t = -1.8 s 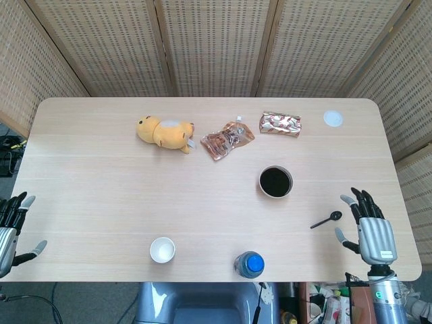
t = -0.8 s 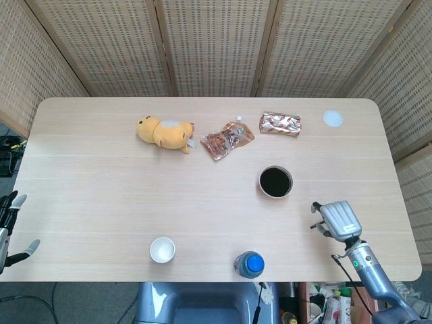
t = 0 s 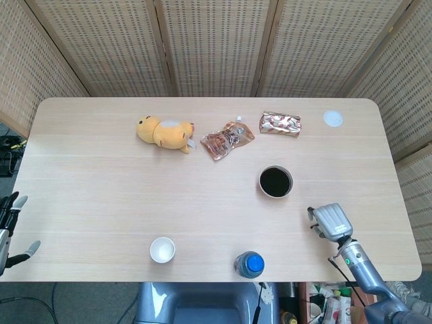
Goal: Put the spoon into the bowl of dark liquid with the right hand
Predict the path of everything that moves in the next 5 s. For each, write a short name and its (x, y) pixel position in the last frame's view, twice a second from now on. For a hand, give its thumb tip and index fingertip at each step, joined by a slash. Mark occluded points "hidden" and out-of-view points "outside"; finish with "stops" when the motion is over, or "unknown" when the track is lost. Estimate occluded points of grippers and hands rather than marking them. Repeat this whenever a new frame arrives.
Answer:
black plastic spoon: (327, 219) (327, 219) (327, 219) (327, 218) (326, 217) (326, 217) (324, 213) (323, 212) (317, 210) (301, 206) (279, 195)
right robot hand: (314, 227)/(311, 219) (315, 227)/(312, 221) (315, 228)/(312, 222) (314, 227)/(311, 221) (313, 225)/(310, 220) (312, 225)/(310, 219) (312, 223)/(309, 217) (311, 222)/(308, 216) (304, 218)/(302, 213) (289, 212)/(287, 207) (268, 200)/(266, 195)

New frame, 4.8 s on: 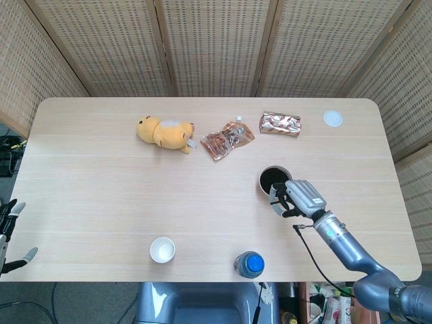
black plastic spoon: (286, 201) (270, 187) (264, 183) (271, 188) (270, 183) (266, 186) (271, 185) (265, 184) (270, 188) (266, 184) (265, 188)
left robot hand: (36, 248)/(25, 203) (36, 248)/(24, 203) (36, 246)/(25, 201) (38, 245)/(28, 200) (37, 247)/(25, 201) (36, 247)/(25, 202) (42, 245)/(33, 200) (48, 246)/(42, 200) (47, 245)/(40, 199) (46, 246)/(38, 200) (45, 246)/(37, 200)
right robot hand: (275, 207)/(272, 200) (258, 191)/(256, 186) (252, 186)/(249, 180) (259, 191)/(257, 186) (259, 183)/(257, 178) (253, 189)/(250, 184) (259, 187)/(256, 182) (253, 186)/(250, 181) (257, 193)/(255, 187) (253, 186)/(251, 181) (253, 192)/(250, 187)

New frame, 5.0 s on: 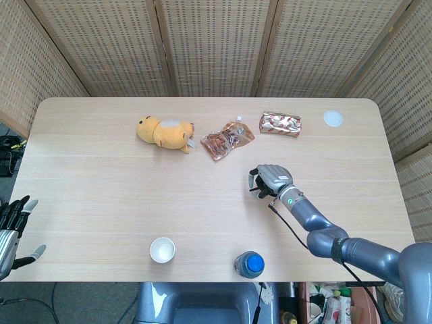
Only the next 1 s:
right robot hand: (253, 192)/(250, 187) (259, 190)/(250, 173) (272, 192)/(270, 165)

